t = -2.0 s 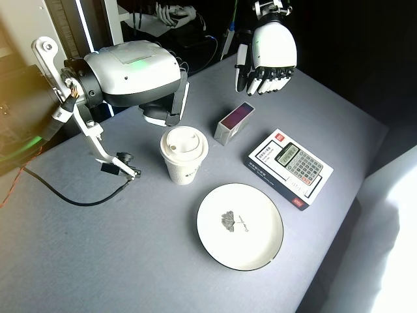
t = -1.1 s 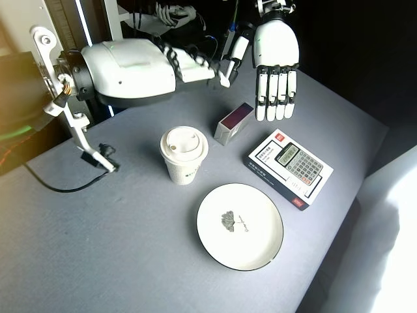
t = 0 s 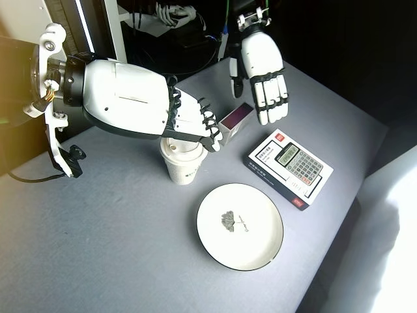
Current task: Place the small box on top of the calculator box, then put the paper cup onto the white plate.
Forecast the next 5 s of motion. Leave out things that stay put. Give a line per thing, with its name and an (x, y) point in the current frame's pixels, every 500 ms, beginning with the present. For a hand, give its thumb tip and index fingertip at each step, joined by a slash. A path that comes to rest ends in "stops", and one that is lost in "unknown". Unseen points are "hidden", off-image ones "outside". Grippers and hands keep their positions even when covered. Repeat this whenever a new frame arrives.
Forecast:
small box with purple side: (234, 123) (234, 123) (233, 122) (233, 121) (233, 120) (238, 123) (245, 126) (263, 135) (277, 144) (286, 153) (287, 154)
left robot hand: (180, 118)/(216, 132) (180, 118)/(216, 132) (180, 118)/(215, 132) (180, 118)/(215, 133) (180, 118)/(214, 133) (180, 118)/(216, 133) (180, 120)/(216, 135) (177, 124)/(212, 140) (176, 128)/(212, 144) (179, 131)/(216, 146) (179, 131)/(217, 144)
right robot hand: (237, 97)/(264, 124) (230, 104)/(257, 131) (230, 106)/(251, 133) (230, 109)/(245, 134) (230, 112)/(240, 136) (235, 114)/(246, 135) (244, 117)/(255, 136) (264, 124)/(276, 143) (278, 132)/(291, 150) (285, 141)/(299, 159) (280, 144)/(307, 165)

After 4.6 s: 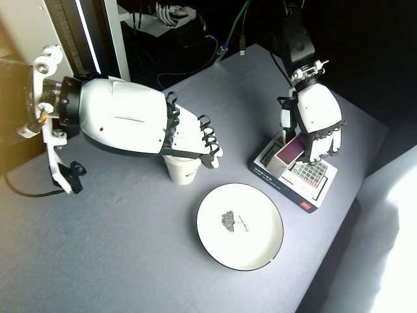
white paper cup with lid: (184, 155) (184, 155) (184, 155) (184, 155) (184, 155) (184, 155) (184, 155) (184, 155) (188, 153) (196, 150) (204, 146)
left robot hand: (180, 132)/(217, 146) (179, 131)/(217, 144) (179, 129)/(218, 142) (183, 128)/(222, 133) (189, 127)/(227, 123) (187, 130)/(227, 130) (185, 132)/(227, 133) (183, 133)/(222, 136) (186, 131)/(223, 136) (192, 126)/(228, 133) (198, 122)/(233, 130)
right robot hand: (287, 143)/(301, 161) (278, 144)/(309, 166) (270, 145)/(317, 172) (251, 124)/(299, 155) (229, 96)/(274, 134) (216, 80)/(250, 120) (207, 71)/(234, 112) (203, 70)/(227, 110) stops

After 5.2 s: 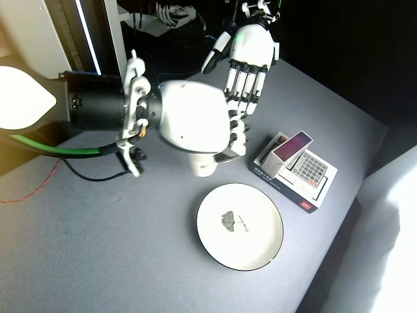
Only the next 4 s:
white paper cup with lid: (207, 145) hidden hidden hidden hidden (250, 202) stops
left robot hand: (201, 121)/(235, 128) (217, 140)/(250, 146) (233, 158)/(266, 165) (250, 177)/(282, 183) (249, 175)/(288, 181) (250, 171)/(300, 177) (251, 163)/(306, 170) (238, 143)/(298, 146) (187, 127)/(270, 153)
right robot hand: (204, 73)/(227, 110) (205, 73)/(227, 110) (206, 74)/(227, 111) (207, 74)/(227, 112) (207, 76)/(227, 112) (207, 76)/(226, 113) (206, 75)/(226, 113) (207, 77)/(228, 114) (213, 78)/(233, 115)

